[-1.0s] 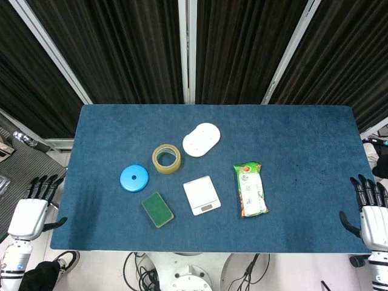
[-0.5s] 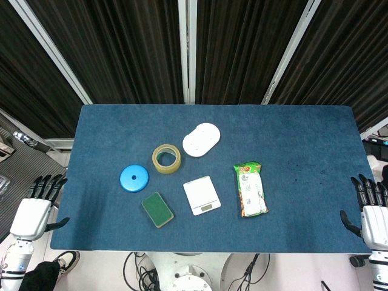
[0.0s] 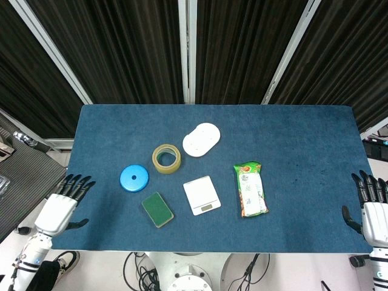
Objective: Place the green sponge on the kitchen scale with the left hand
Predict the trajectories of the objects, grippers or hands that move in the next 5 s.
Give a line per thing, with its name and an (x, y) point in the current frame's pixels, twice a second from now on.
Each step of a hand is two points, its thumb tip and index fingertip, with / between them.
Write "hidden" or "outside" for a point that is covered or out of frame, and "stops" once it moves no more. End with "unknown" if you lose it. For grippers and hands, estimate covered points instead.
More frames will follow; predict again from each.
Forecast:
left robot hand: (88, 220)/(95, 182) (130, 232)/(152, 202) (167, 238)/(190, 216) (173, 242)/(193, 226) (186, 229)/(196, 218) (188, 224)/(196, 214) (187, 222)/(195, 212) (188, 222)/(196, 213) (188, 221)/(196, 212) (176, 225)/(188, 210) (162, 232)/(178, 195)
right robot hand: (344, 207)/(353, 174) (346, 208)/(354, 176) (352, 209)/(361, 176) (354, 210)/(364, 177) (356, 210)/(366, 178) (355, 210)/(366, 178) (356, 210)/(366, 178) (356, 211)/(366, 179) (355, 212)/(365, 180) (352, 211)/(361, 179) (351, 211)/(360, 179)

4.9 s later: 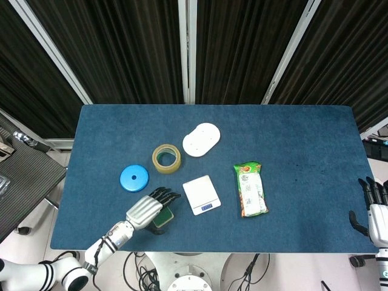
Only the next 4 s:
green sponge: (158, 210) (158, 210) (158, 209) (169, 209) (195, 202) (202, 194) (204, 191) stops
left robot hand: (163, 232)/(180, 196) (155, 230)/(172, 192) (153, 226)/(168, 202) (162, 221)/(179, 200) (188, 215)/(206, 196) (196, 208)/(212, 187) (198, 207)/(216, 183) (198, 207)/(218, 179) (136, 190)/(144, 156)
right robot hand: (351, 212)/(360, 179) (352, 211)/(361, 179) (353, 212)/(361, 179) (353, 212)/(361, 180) (356, 212)/(366, 180) (358, 211)/(367, 179) (360, 212)/(371, 180) (363, 212)/(373, 181) (358, 212)/(369, 180)

